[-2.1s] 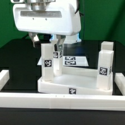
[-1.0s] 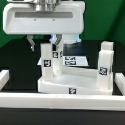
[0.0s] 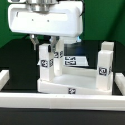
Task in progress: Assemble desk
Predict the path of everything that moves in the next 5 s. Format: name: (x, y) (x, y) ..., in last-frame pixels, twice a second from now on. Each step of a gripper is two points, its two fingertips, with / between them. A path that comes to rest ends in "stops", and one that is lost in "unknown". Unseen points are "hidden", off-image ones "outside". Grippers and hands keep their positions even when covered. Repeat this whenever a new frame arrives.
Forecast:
white desk leg: (46, 63) (48, 63) (50, 64) (51, 64) (51, 64) (51, 64) (51, 64) (51, 64) (51, 64) (51, 65) (52, 65)
white desk top: (76, 81) (77, 82) (79, 82) (79, 82) (79, 82) (79, 82) (79, 82) (79, 82) (79, 82) (79, 82) (80, 82)
white desk leg: (104, 70) (107, 70) (109, 70) (110, 71) (110, 71) (110, 71) (110, 71) (109, 71) (109, 71) (110, 70) (111, 69)
gripper: (40, 50)/(50, 51) (41, 50)/(47, 52) (45, 51)/(47, 53) (45, 50)/(49, 54) (43, 50)/(59, 54) (42, 51)/(64, 54) (40, 52)/(64, 53) (46, 52)/(57, 53) (46, 52)/(56, 53) (46, 52)/(53, 54) (49, 52)/(52, 54)

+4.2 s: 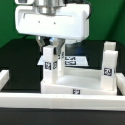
white desk leg: (50, 65) (51, 65) (52, 65) (53, 66) (53, 66) (53, 66) (52, 65) (52, 65) stops
white desk leg: (109, 71) (110, 70) (111, 69) (112, 68) (112, 68) (111, 68) (111, 68) (111, 69) (110, 69) (110, 69) (110, 70)
white desk leg: (108, 61) (107, 61) (106, 60) (105, 60) (105, 60) (105, 60) (105, 60) (105, 60) (106, 60) (107, 61) (108, 61)
white desk leg: (59, 57) (58, 58) (57, 58) (56, 58) (56, 58) (56, 58) (56, 58) (56, 58) (57, 58) (58, 57) (59, 57)
gripper: (46, 52)/(55, 54) (47, 52)/(53, 54) (50, 52)/(52, 55) (48, 51)/(60, 56) (46, 52)/(65, 56) (42, 53)/(66, 55) (41, 54)/(64, 54) (48, 54)/(58, 54) (47, 53)/(56, 54) (48, 52)/(54, 55) (50, 52)/(52, 55)

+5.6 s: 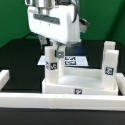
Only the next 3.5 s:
white desk leg: (52, 65) (52, 65) (52, 65) (52, 65) (51, 65) (50, 65) (50, 65) (49, 65)
white desk leg: (110, 70) (110, 70) (110, 70) (110, 70) (110, 71) (109, 71) (109, 71) (108, 71)
gripper: (46, 51)/(57, 56) (43, 52)/(63, 55) (42, 53)/(65, 54) (42, 54)/(62, 54) (47, 54)/(57, 54) (46, 53)/(55, 54) (47, 52)/(55, 54) (45, 50)/(56, 55)

